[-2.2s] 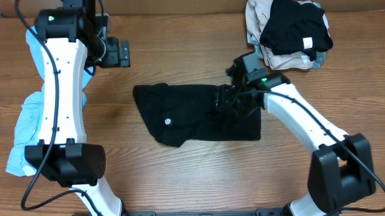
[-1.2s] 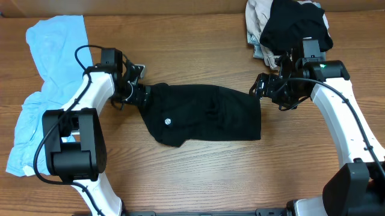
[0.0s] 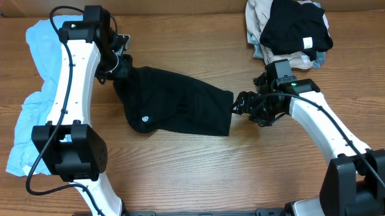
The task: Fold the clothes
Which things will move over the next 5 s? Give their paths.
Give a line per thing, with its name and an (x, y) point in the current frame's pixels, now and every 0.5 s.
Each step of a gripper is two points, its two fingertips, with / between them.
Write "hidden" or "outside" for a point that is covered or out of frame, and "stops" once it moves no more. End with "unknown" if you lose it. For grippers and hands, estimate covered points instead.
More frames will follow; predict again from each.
black garment with white logo: (170, 103) (157, 97) (157, 96) (167, 100) (174, 102) stops
robot's left gripper: (123, 78)/(123, 78) (113, 70)/(113, 70) (127, 62)/(127, 62) (169, 66)/(169, 66) (190, 85)/(216, 94) (124, 21)/(157, 19) (104, 29)/(137, 24) (104, 31)/(138, 26) stops
robot's right gripper: (231, 111)/(249, 118) (224, 109)/(234, 112) (204, 98)/(204, 98) (214, 98)/(214, 98) (254, 86)/(254, 86) (206, 89)/(220, 93) (168, 98)/(187, 97) (169, 102)/(185, 102) (192, 106)/(205, 110) (159, 105)/(175, 104) (148, 98)/(168, 93)

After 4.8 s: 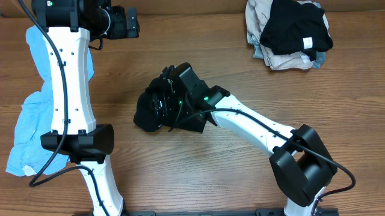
black garment with white logo: (172, 104) (172, 104) (173, 104) (183, 109) (182, 110) (182, 110) (182, 110) (187, 104) (211, 70) (235, 37) (262, 13)
robot's right gripper: (152, 104)/(173, 100) (155, 101)/(166, 99) (168, 103)/(168, 103) (203, 114)/(203, 114) (207, 107)/(231, 113) (197, 107)/(220, 110) (194, 107)/(216, 112) (192, 106)/(213, 110) (194, 110)/(194, 110) (225, 31)/(225, 31) outside

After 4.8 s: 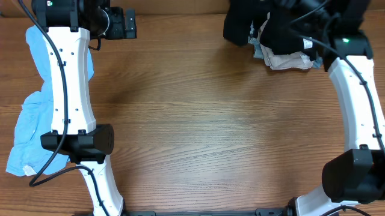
black garment with white logo: (250, 17) (279, 6) (293, 11) (300, 18) (300, 20) (299, 21) (301, 24) stops
robot's right gripper: outside outside outside (301, 34)/(312, 56) (322, 9)/(343, 27) outside/(329, 8) (294, 26)/(319, 37) outside outside outside (298, 57)/(334, 62)

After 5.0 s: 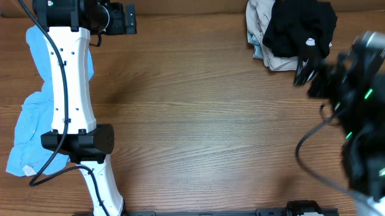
robot's left gripper: (101, 26)/(135, 23) (101, 26)/(135, 23) (101, 26)/(135, 23) (101, 26)/(135, 23) (112, 26)/(146, 25) (95, 37)/(139, 43) (108, 110)/(142, 116) (102, 125)/(135, 125) stops
robot's right gripper: (298, 57)/(334, 62) (275, 119)/(304, 119) (272, 122)/(301, 121) stops

